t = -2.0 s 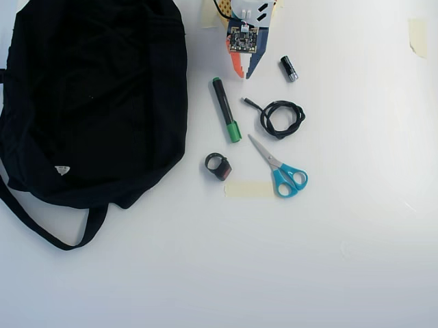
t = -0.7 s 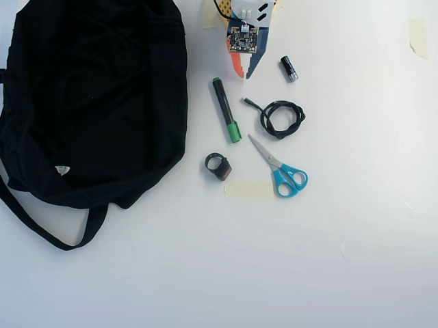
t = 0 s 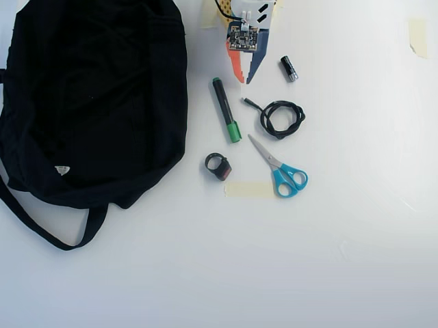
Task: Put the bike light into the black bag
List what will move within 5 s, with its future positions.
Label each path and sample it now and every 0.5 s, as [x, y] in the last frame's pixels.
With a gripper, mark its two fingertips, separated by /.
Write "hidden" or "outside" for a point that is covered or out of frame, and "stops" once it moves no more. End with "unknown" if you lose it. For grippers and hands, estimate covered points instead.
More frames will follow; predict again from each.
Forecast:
gripper: [246, 79]/[246, 79] [274, 110]/[274, 110] [288, 196]/[288, 196] [250, 214]/[250, 214] [251, 173]/[251, 173] [263, 136]/[263, 136] [238, 111]/[238, 111] [229, 124]/[229, 124] [226, 150]/[225, 150] [222, 162]/[214, 177] [222, 168]/[209, 189]

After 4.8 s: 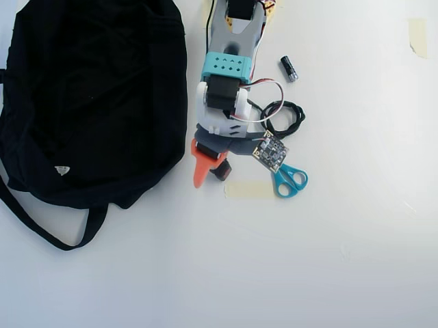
gripper: [222, 165]/[209, 186] [223, 169]/[210, 190] [220, 171]/[207, 191] [221, 168]/[208, 189] [221, 169]/[208, 190] [222, 168]/[213, 182] [222, 168]/[222, 168] [221, 176]/[221, 176] [221, 173]/[221, 173] [222, 171]/[222, 171] [225, 167]/[218, 178]

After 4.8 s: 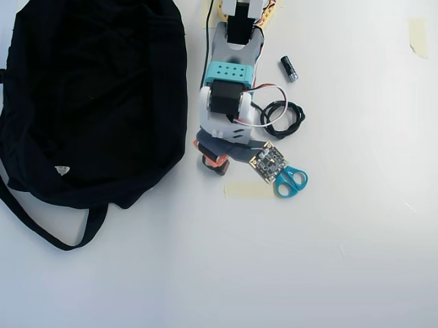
black bike light with ring strap: [216, 163] [216, 163] [216, 163] [216, 163] [216, 163] [216, 162] [216, 162] hidden [233, 159] [243, 154] [246, 120]
gripper: [225, 166]/[224, 168] [225, 167]/[214, 185] [226, 165]/[215, 183] [215, 163]/[203, 181] [213, 168]/[201, 185] [220, 171]/[210, 189] [220, 171]/[219, 171] [221, 166]/[221, 166] [225, 169]/[225, 169] [233, 164]/[233, 164] [236, 130]/[236, 130]

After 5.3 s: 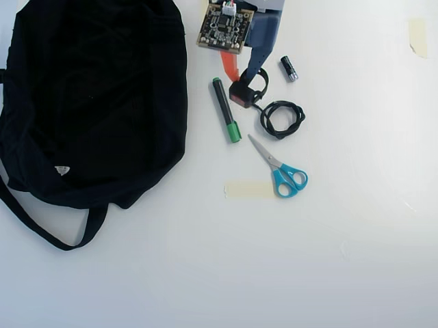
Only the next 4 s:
black bike light with ring strap: [248, 88] [216, 79] [150, 46] [99, 22] [105, 35] [111, 47] [114, 55] stops
gripper: [239, 99]/[239, 99] [212, 86]/[211, 86] [156, 91]/[156, 91] [91, 40]/[91, 39] [103, 52]/[69, 33] [216, 87]/[216, 87] [242, 78]/[242, 78] [247, 75]/[247, 75] [243, 75]/[243, 75]

